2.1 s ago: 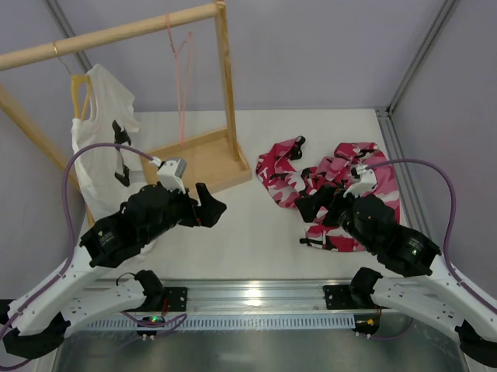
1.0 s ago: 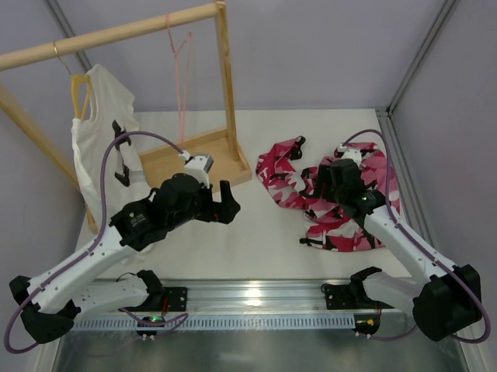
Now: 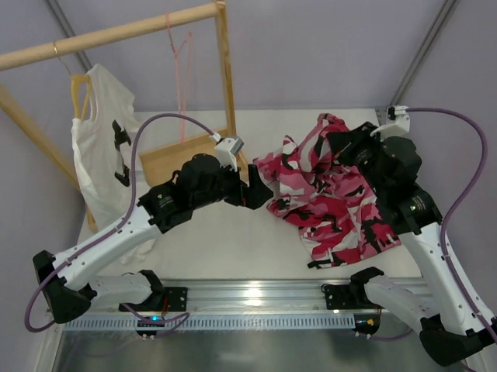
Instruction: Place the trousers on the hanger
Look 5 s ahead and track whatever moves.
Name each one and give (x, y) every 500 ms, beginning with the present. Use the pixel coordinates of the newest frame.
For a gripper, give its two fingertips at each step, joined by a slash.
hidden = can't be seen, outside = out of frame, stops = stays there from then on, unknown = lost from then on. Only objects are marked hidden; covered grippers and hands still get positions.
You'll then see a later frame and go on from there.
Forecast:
pink camouflage trousers: (331, 194) (333, 195) (331, 196) (330, 198) (330, 198) (320, 204) (309, 209) (295, 215) (292, 217) (293, 215) (305, 206)
robot's left gripper: (248, 186)/(272, 193) (250, 193)/(274, 200) (259, 186)/(285, 191) (279, 162)/(303, 162) (300, 158)/(313, 156) (305, 163)/(305, 163) (259, 182)/(259, 182) (220, 196)/(220, 196) (219, 201)/(219, 201) (216, 201)/(216, 201) (200, 192)/(200, 192)
robot's right gripper: (330, 133)/(330, 133) (320, 126)/(320, 126) (345, 161)/(364, 177) (374, 189)/(391, 209) (360, 184)/(378, 200) (367, 191)/(367, 191) (353, 186)/(353, 186) (327, 191)/(345, 199) (356, 212)/(371, 226) (370, 209)/(370, 209) (400, 167)/(400, 167)

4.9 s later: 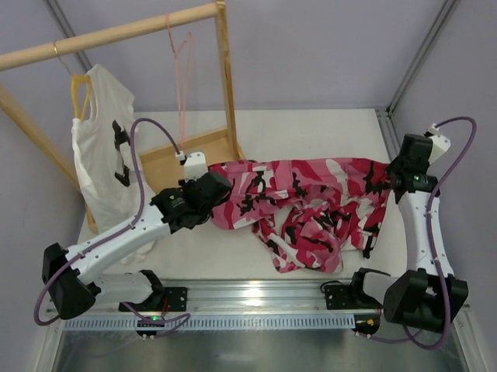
pink camouflage trousers: (304, 206) (311, 205) (314, 192) (316, 197) (313, 196) (308, 194) (309, 194) (309, 195) (319, 195) (327, 197) (333, 198)
robot's left gripper: (202, 193)/(202, 193) (208, 200)/(208, 200) (210, 187)/(210, 187) (249, 194)/(264, 195) (223, 196)/(243, 196) (173, 196)/(195, 189) (163, 199)/(185, 191) (164, 199)/(186, 191) (183, 199)/(206, 194) (224, 202)/(246, 202) (250, 199)/(271, 200)
robot's right gripper: (399, 170)/(399, 170) (394, 155)/(394, 155) (395, 137)/(396, 137) (339, 150)/(356, 158) (259, 168)/(273, 169) (216, 193)/(230, 186) (208, 200)/(223, 192) (206, 204)/(220, 195) (265, 191)/(265, 191) (310, 209)/(310, 209) (321, 212)/(321, 212)

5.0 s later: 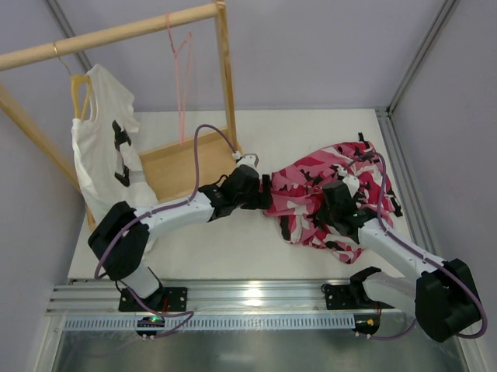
pink camouflage trousers: (334, 198) (333, 198) (333, 198) (328, 198) (318, 199) (309, 200) (305, 200) (302, 200) (309, 190) (303, 182) (298, 179)
pink wire hanger: (182, 76) (182, 76) (181, 76) (181, 76) (179, 75) (179, 75) (182, 76) (179, 76) (173, 73) (170, 61) (171, 51)
robot's left gripper: (251, 199)/(271, 200) (251, 189)/(271, 185) (264, 190)/(265, 189) (238, 170)/(238, 170) (204, 186)/(204, 186) (185, 179)/(185, 179) (184, 177)/(184, 177) (185, 177)/(185, 177) (160, 173)/(160, 173) (147, 161)/(147, 161) (161, 150)/(162, 150)
robot's right gripper: (321, 212)/(321, 212) (322, 214)/(322, 214) (321, 215)/(321, 215) (320, 192)/(320, 192) (320, 150)/(335, 156) (364, 129)/(375, 138) (362, 139)/(375, 149) (368, 145)/(368, 145) (402, 124)/(402, 124) (406, 119)/(406, 119) (395, 113)/(396, 113)

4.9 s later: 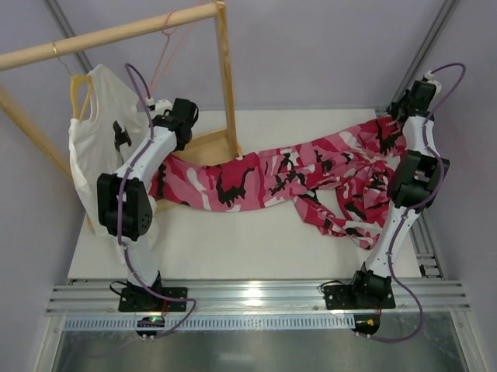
pink wire hanger: (170, 51) (175, 52) (182, 59) (179, 60) (174, 61) (178, 70) (178, 77) stops
robot's left gripper: (160, 150)/(161, 150) (164, 160)/(181, 156) (173, 181)/(192, 177) (186, 182)/(205, 177) (187, 185)/(205, 179) (209, 191)/(229, 187) (248, 191)/(264, 190) (258, 194)/(268, 198) (262, 197)/(271, 202) (269, 194)/(276, 201) (276, 198)/(276, 198)
robot's right gripper: (396, 113)/(396, 113) (364, 100)/(376, 106) (305, 164)/(317, 166) (294, 197)/(307, 197) (292, 203)/(292, 203) (277, 216)/(277, 216) (272, 211)/(272, 211) (278, 205)/(278, 205) (281, 200)/(281, 200) stops

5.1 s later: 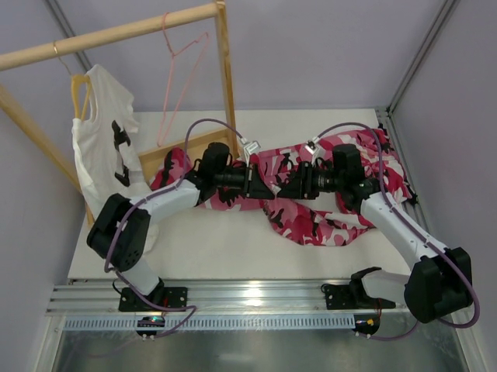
robot's left gripper: (274, 197)/(274, 197) (223, 169)/(223, 169) (172, 181)/(172, 181) (145, 176)/(145, 176) (136, 175)/(136, 175) (133, 175)/(133, 175) (134, 176)/(134, 176) (132, 178)/(132, 178) (147, 201)/(147, 201) (144, 206)/(144, 206) (159, 199)/(159, 199)
robot's right gripper: (278, 194)/(283, 194) (341, 154)/(360, 166) (383, 181)/(398, 199) (384, 199)/(394, 215) (387, 199)/(395, 213) (392, 199)/(400, 212) (398, 206)/(398, 206) (407, 205)/(411, 210) (336, 160)/(350, 167) (261, 192)/(272, 187) (230, 223)/(239, 213)

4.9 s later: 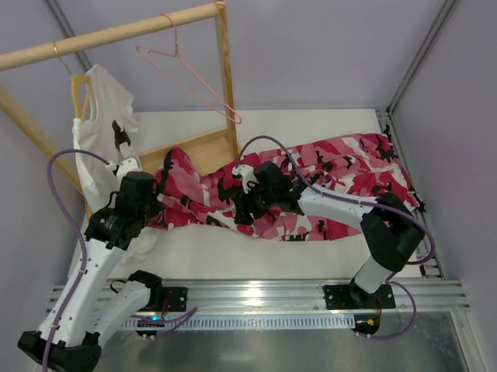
robot's left gripper: (153, 202)/(153, 202) (158, 203)/(161, 202) (143, 202)/(159, 196) (147, 204)/(165, 197) (142, 171)/(165, 160) (139, 179)/(162, 168) (137, 180)/(160, 167) (136, 163)/(159, 148) (150, 193)/(173, 182) (158, 217)/(179, 209) (169, 227)/(186, 219)
robot's right gripper: (237, 220)/(246, 211) (236, 227)/(236, 227) (256, 257)/(257, 257) (238, 245)/(247, 235) (196, 223)/(207, 215) (188, 232)/(197, 226) (196, 208)/(196, 208) (190, 258)/(190, 258) (195, 269)/(202, 256) (235, 219)/(248, 220) (260, 214)/(270, 220)

